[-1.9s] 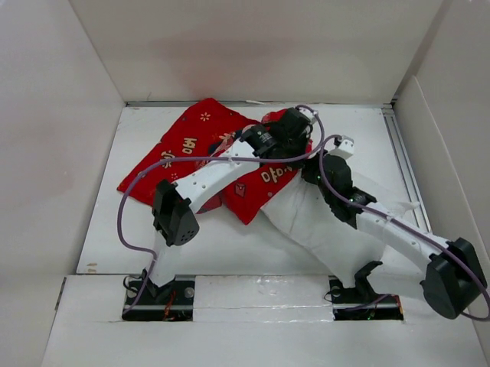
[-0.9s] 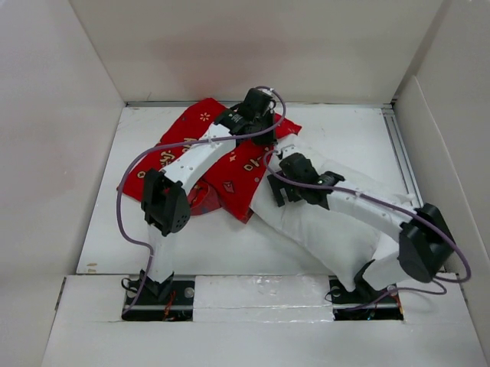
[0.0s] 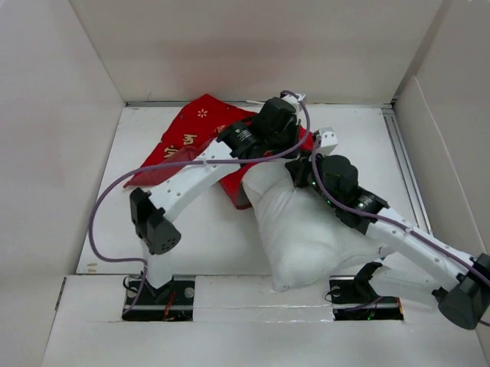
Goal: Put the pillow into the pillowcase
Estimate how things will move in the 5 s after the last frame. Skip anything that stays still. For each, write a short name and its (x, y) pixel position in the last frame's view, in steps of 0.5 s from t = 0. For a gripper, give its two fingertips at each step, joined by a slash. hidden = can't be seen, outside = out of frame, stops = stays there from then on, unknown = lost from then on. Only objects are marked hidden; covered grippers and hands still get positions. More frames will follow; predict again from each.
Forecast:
red patterned pillowcase: (214, 148) (208, 168) (204, 175) (200, 177) (199, 177) (199, 177) (199, 175) (200, 174) (202, 172) (222, 158) (235, 156)
white pillow: (301, 208) (305, 196) (304, 195) (302, 196) (302, 196) (302, 194) (299, 190) (300, 194) (299, 202) (321, 201) (327, 205)
robot's left gripper: (299, 152)/(300, 152) (273, 170)/(275, 170) (259, 183)/(260, 183) (241, 123)/(273, 121) (236, 140)/(261, 139) (250, 131)/(251, 131) (251, 126)/(252, 126) (257, 121)/(258, 121) (267, 119)/(268, 119) (307, 130)/(308, 130) (319, 148)/(320, 148)
robot's right gripper: (289, 161)/(289, 161) (282, 175)/(282, 175) (260, 185)/(271, 181) (286, 152)/(312, 150) (274, 157)/(300, 154) (261, 163)/(285, 155) (259, 158)/(259, 158) (268, 163)/(268, 163) (262, 184)/(262, 184) (273, 162)/(273, 162) (285, 164)/(286, 164)

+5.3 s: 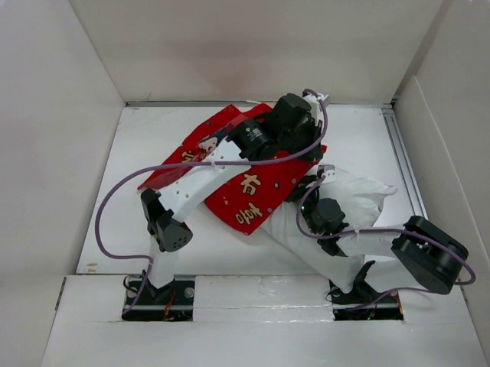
red patterned pillowcase: (236, 163) (237, 160) (234, 154) (234, 153) (234, 144) (246, 139) (260, 132) (260, 130) stops
white pillow: (317, 213) (320, 213) (323, 211) (322, 209) (314, 194) (310, 194) (310, 197) (313, 195) stops
robot's left gripper: (322, 157)/(323, 157) (342, 162)/(343, 162) (299, 139)/(300, 139) (310, 137)/(311, 137) (320, 124)/(321, 124) (328, 144)/(329, 144) (331, 160)/(353, 165) (240, 167)/(270, 165) (226, 186)/(253, 183) (244, 175)/(266, 176) (252, 163)/(253, 163)
robot's right gripper: (279, 172)/(279, 172) (287, 169)/(288, 169) (297, 168)/(322, 174) (296, 201)/(302, 201) (288, 162)/(289, 162) (284, 166)/(285, 166) (292, 176)/(293, 176) (310, 167)/(330, 173) (301, 159)/(328, 162) (297, 171)/(324, 170) (280, 188)/(305, 178)

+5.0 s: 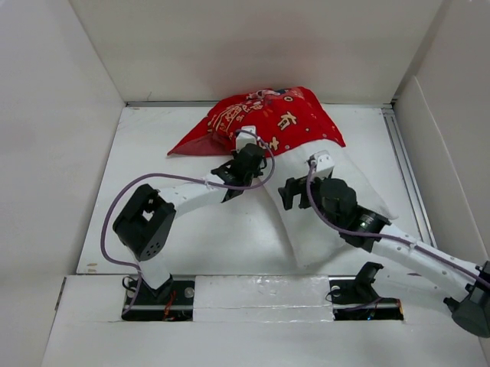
red patterned pillowcase: (260, 127) (245, 128) (217, 135) (215, 147) (218, 157) (214, 161) (214, 161) (214, 160) (206, 158) (194, 160) (192, 174)
white pillow: (314, 191) (306, 184) (290, 176) (296, 185) (311, 194) (303, 197) (302, 197) (302, 197) (295, 193) (285, 188) (287, 195)
robot's left gripper: (252, 163)/(253, 163) (255, 153)/(256, 153) (275, 135)/(277, 135) (309, 178)/(310, 178) (309, 185)/(311, 186) (231, 186)/(261, 185) (233, 224)/(257, 223) (229, 217)/(250, 214) (241, 197)/(242, 197) (253, 171)/(255, 171) (288, 181)/(288, 181)
robot's right gripper: (280, 188)/(305, 178) (287, 171)/(295, 172) (293, 152)/(293, 152) (297, 167)/(297, 167) (304, 173)/(304, 173) (267, 185)/(285, 191) (266, 185)/(289, 189) (269, 186)/(292, 188) (252, 192)/(279, 186) (257, 165)/(257, 165) (272, 169)/(273, 169)

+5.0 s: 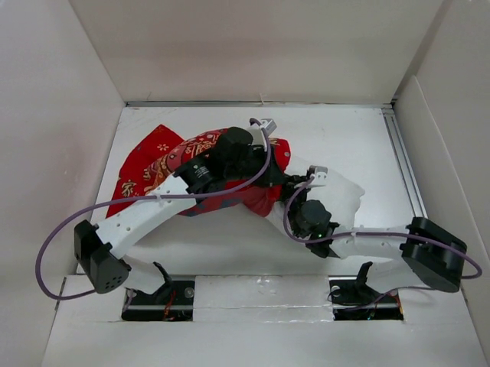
red patterned pillowcase: (192, 174) (181, 186) (182, 193) (186, 195) (184, 196) (183, 194) (185, 189) (189, 184) (190, 180) (188, 177) (184, 176)
white pillow: (287, 195) (285, 199) (285, 209) (287, 209) (287, 209) (284, 208) (286, 202) (291, 195) (292, 190) (286, 186) (272, 179)
robot's left gripper: (288, 181)/(288, 181) (242, 187)/(260, 188) (219, 179)/(244, 181) (235, 189)/(261, 192) (259, 186)/(260, 186) (256, 168)/(258, 168) (302, 146)/(303, 146) (312, 141)/(314, 141) (265, 121)/(266, 121) (265, 121)/(266, 121) (280, 129)/(281, 129)
robot's right gripper: (272, 169)/(273, 169) (269, 188)/(291, 181) (293, 180)/(320, 182) (282, 187)/(308, 186) (281, 186)/(297, 185) (285, 183)/(285, 183) (275, 178)/(275, 178) (283, 160)/(288, 157) (328, 171)/(350, 176) (329, 189)/(350, 201) (298, 186)/(299, 186)

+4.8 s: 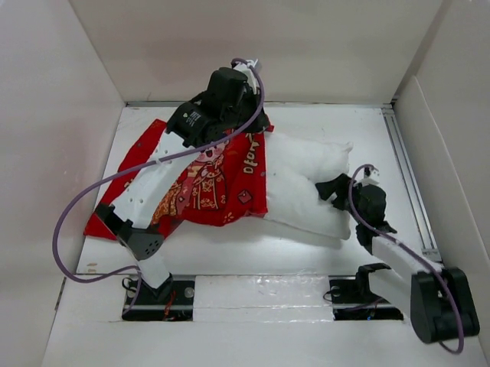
red patterned pillowcase: (187, 177) (187, 176) (217, 176) (228, 151) (239, 125) (215, 145) (193, 164) (186, 173) (186, 173) (188, 173) (207, 161)
white pillow: (281, 182) (270, 174) (302, 168) (291, 164) (279, 161) (267, 170) (252, 177) (244, 179) (244, 179) (246, 179) (276, 157)
robot's left gripper: (268, 123)/(269, 123) (296, 135)/(297, 135) (316, 127)/(317, 127) (309, 142)/(310, 143) (318, 171)/(319, 172) (312, 206)/(313, 207) (264, 180)/(265, 180) (245, 155)/(275, 152) (242, 119)/(268, 114) (254, 133)/(255, 133) (269, 108)/(271, 108)
robot's right gripper: (315, 185)/(329, 191) (296, 165)/(296, 164) (310, 166)/(310, 166) (271, 184)/(272, 184) (280, 174)/(281, 174) (279, 179)/(280, 179) (277, 200)/(290, 200) (315, 166)/(334, 167) (282, 156)/(305, 155) (279, 161)/(302, 158) (303, 144)/(330, 138)

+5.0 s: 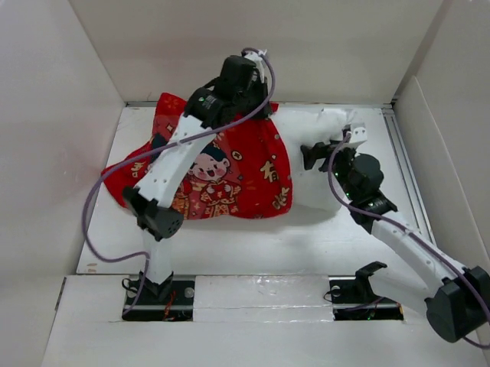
red patterned pillowcase: (207, 161) (205, 161) (201, 165) (203, 169) (224, 169) (222, 158) (221, 155) (221, 153) (231, 145) (249, 131) (255, 117)
white pillow: (276, 158) (274, 151) (264, 157) (266, 166) (287, 179) (272, 183) (272, 182) (275, 180) (273, 174) (270, 164) (272, 161)
robot's left gripper: (269, 111)/(271, 111) (265, 118)/(266, 118) (270, 119)/(272, 119) (289, 108)/(291, 109) (330, 126)/(331, 127) (315, 138)/(316, 139) (289, 122)/(290, 122) (292, 116)/(293, 116) (313, 125)/(314, 126) (313, 120)/(314, 121) (308, 134)/(309, 135)
robot's right gripper: (301, 146)/(327, 141) (308, 143)/(336, 128) (280, 150)/(302, 136) (264, 154)/(264, 153) (275, 157)/(275, 157) (254, 157)/(257, 153) (307, 166)/(329, 159) (308, 202)/(327, 201) (279, 189)/(280, 188) (270, 163)/(271, 162) (262, 188)/(263, 187)

